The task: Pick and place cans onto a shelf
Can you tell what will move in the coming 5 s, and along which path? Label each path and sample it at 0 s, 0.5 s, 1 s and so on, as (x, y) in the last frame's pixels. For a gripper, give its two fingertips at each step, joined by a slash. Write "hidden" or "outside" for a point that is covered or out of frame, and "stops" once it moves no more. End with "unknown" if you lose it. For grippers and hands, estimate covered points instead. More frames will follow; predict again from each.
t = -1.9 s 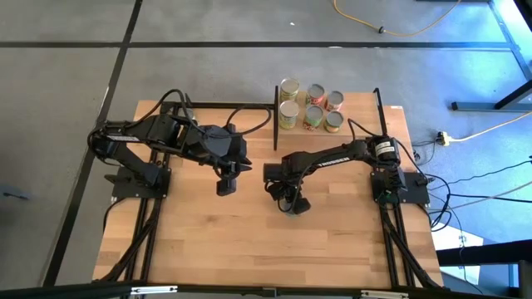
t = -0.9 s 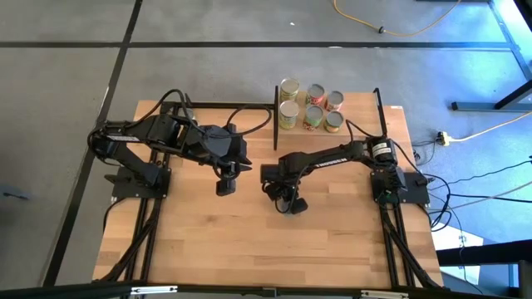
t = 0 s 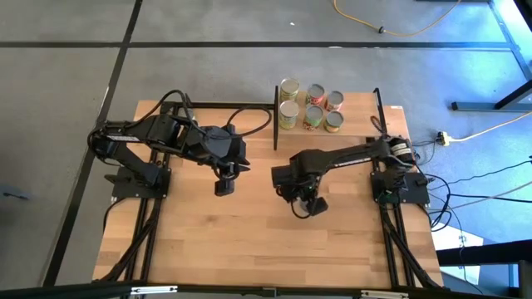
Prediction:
short teal can: (306, 203) (329, 187) (349, 155) (362, 129) hidden hidden hidden hidden hidden hidden hidden
robot's left gripper: (250, 165)/(250, 169) (249, 165)/(249, 169) (249, 165)/(249, 169) (249, 166)/(249, 170) (250, 166)/(250, 170) (252, 161)/(252, 165) (250, 159)/(250, 162) (246, 155)/(246, 158) (246, 155)/(247, 158) (246, 155)/(247, 158) (244, 147)/(245, 151)
robot's right gripper: (305, 197)/(305, 197) (328, 181)/(327, 180) (356, 147)/(356, 146) (369, 119)/(370, 119) (362, 113)/(363, 113) (358, 113)/(362, 111) (353, 120)/(355, 117) (352, 134)/(353, 134) (353, 125)/(353, 125) (354, 116)/(354, 115) (348, 116)/(348, 116)

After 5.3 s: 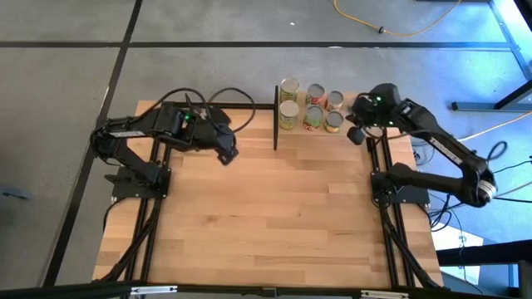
robot's left gripper: (225, 132)/(228, 135) (210, 116)/(213, 117) (191, 120)/(194, 120) (196, 112)/(199, 112) (189, 114)/(192, 113) (190, 114)/(193, 113) (194, 119)/(197, 119) stops

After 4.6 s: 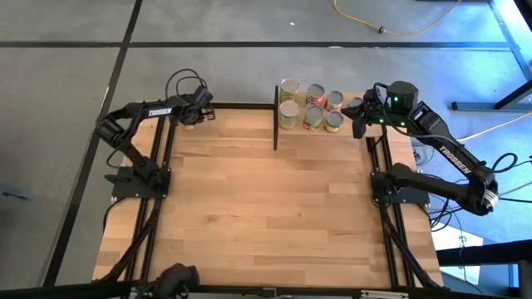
robot's left gripper: (194, 119)/(196, 118) (193, 119)/(196, 118) (193, 119)/(195, 118) (191, 121)/(194, 120) (190, 121)/(192, 121) (188, 123)/(190, 122) (189, 123)/(189, 123) (200, 129)/(200, 130) (220, 141)/(220, 141) (230, 163)/(230, 163) (248, 195)/(248, 195)

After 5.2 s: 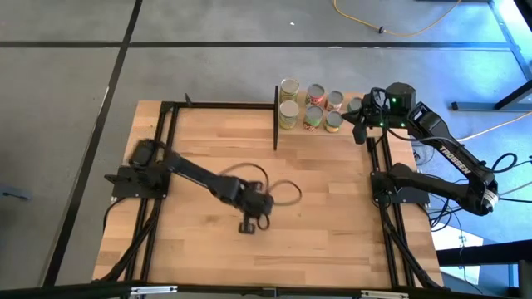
robot's left gripper: (259, 211)/(259, 211) (279, 231)/(279, 232) (276, 226)/(276, 228) (268, 199)/(268, 201) (263, 176)/(263, 178) (256, 174)/(257, 176) (255, 179)/(255, 182) (249, 195)/(249, 197) stops
robot's right gripper: (341, 116)/(342, 116) (341, 117)/(342, 117) (340, 121)/(340, 120) (335, 150)/(335, 150) (324, 182)/(324, 182) (311, 204)/(311, 203) (299, 213)/(299, 210) (286, 220)/(286, 217) stops

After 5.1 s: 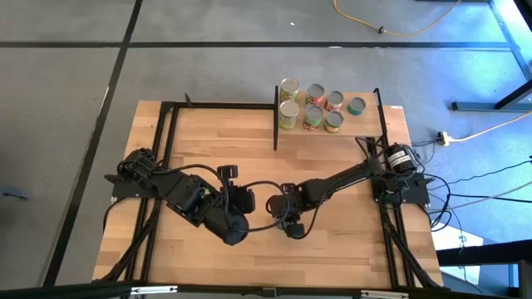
short light green can: (282, 223) hidden hidden hidden (322, 177) (339, 160) (352, 144) (354, 135) (355, 126) stops
robot's left gripper: (248, 197)/(248, 199) (247, 200)/(247, 202) (244, 207)/(244, 209) (243, 209)/(243, 211) (243, 208)/(243, 211) (249, 194)/(249, 196) (253, 178)/(254, 181) (254, 175)/(254, 177) stops
robot's right gripper: (284, 216)/(284, 213) (286, 213)/(286, 213) (289, 209)/(289, 209) (302, 193)/(302, 193) (311, 181)/(311, 181) (345, 155)/(345, 155) (368, 126)/(368, 126) (362, 120)/(362, 120) stops

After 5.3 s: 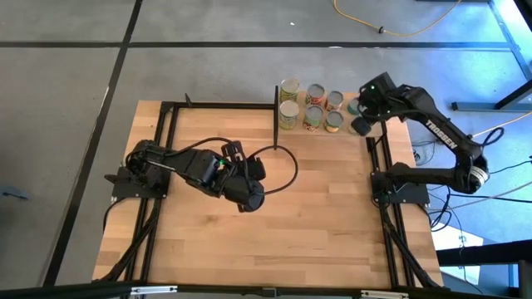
robot's left gripper: (254, 171)/(255, 174) (254, 166)/(255, 168) (227, 154)/(227, 154) (197, 159)/(197, 159) (186, 156)/(186, 156) (183, 162)/(183, 162) (188, 174)/(188, 174) (193, 179)/(193, 179) stops
robot's right gripper: (364, 117)/(366, 115) (369, 107)/(370, 106) (373, 108)/(373, 107) (384, 121)/(384, 121) (388, 144)/(388, 144) (384, 164)/(384, 164) (368, 165)/(368, 165) (363, 164)/(363, 164) (365, 144)/(365, 144) (351, 141)/(351, 141) (339, 159)/(339, 159)

